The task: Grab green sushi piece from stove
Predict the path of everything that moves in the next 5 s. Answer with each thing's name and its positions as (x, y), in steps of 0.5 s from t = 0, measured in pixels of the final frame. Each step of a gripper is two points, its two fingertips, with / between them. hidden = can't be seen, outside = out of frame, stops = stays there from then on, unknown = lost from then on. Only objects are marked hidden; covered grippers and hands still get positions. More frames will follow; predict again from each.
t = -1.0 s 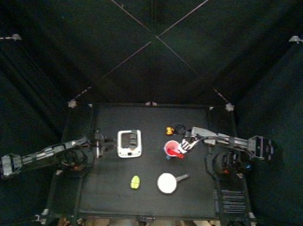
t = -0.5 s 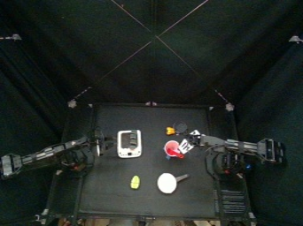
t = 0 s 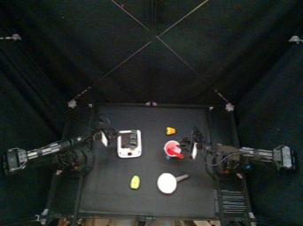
left gripper: (122, 135)/(120, 131) (125, 126)/(124, 123) (135, 139)/(135, 136) (136, 142)/(137, 137) (135, 134)/(136, 129) (136, 132)/(136, 127) (126, 128)/(128, 125) (128, 137)/(132, 134) (128, 140)/(134, 138) (128, 141)/(136, 140) (129, 141)/(137, 140)

